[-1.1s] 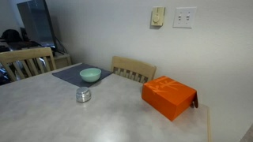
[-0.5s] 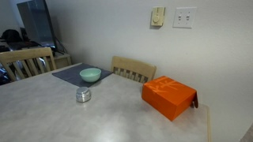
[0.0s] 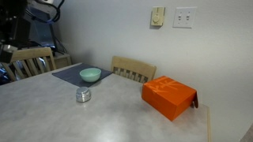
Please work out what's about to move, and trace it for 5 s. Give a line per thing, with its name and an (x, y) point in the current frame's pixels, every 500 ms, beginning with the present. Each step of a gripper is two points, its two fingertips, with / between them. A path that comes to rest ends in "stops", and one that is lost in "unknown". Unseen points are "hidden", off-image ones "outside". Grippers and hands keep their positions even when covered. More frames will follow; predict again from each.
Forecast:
gripper: (3, 61)/outside (25, 64)/outside (63, 73)/(37, 73) (65, 73)/(40, 73) (77, 74)/(58, 74) (80, 81)/(63, 80) (83, 81)/(67, 81) (87, 88)/(73, 87) (90, 88)/(76, 87) (89, 91)/(76, 89) (88, 92)/(75, 90)

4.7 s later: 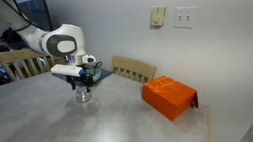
round silver lid: (83, 91) (83, 91) (82, 91) (82, 90) (81, 88) (80, 86) (87, 88) (95, 91) (101, 94) (104, 96) (106, 99)
gripper: (88, 92)/(75, 89) (88, 91)/(74, 89) (88, 90)/(74, 89) (87, 91)/(75, 90) (87, 91)/(77, 90) (85, 86)/(75, 86) (91, 79)/(81, 78) (101, 89)/(90, 87) (107, 101)/(96, 99) (110, 103)/(100, 101) (112, 102)/(102, 100)

